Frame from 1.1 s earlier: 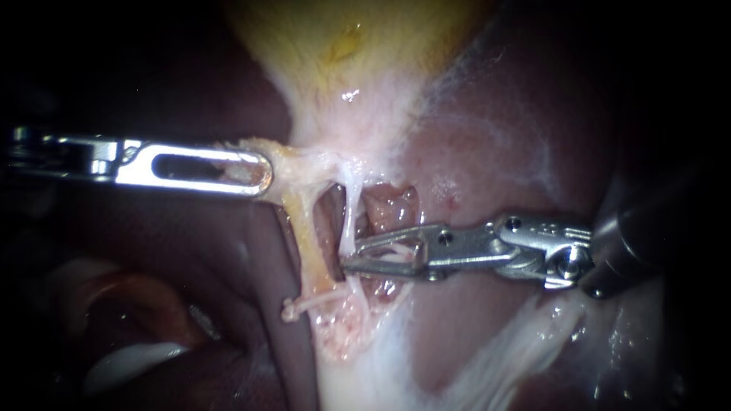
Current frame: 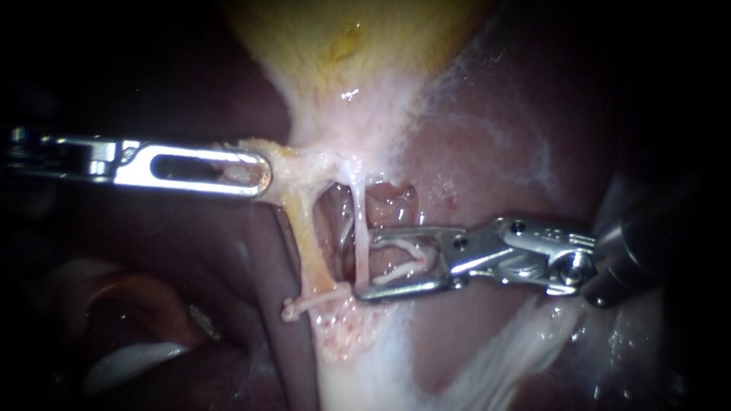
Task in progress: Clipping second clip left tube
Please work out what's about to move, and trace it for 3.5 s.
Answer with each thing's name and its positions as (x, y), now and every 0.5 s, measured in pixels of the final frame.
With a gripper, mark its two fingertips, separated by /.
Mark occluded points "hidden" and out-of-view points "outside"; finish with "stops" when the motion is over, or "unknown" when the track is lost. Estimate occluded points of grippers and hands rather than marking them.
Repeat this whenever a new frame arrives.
white surgical clip: (396, 260) (410, 260) (396, 262) (366, 273) (333, 287) (319, 293) stops
right gripper: (365, 234)/(356, 293) (374, 237)/(369, 296) (358, 238)/(350, 298) (329, 250)/(321, 309) (297, 264)/(292, 323) (284, 274)/(280, 324) (284, 282)/(280, 316) (283, 290)/(281, 309)

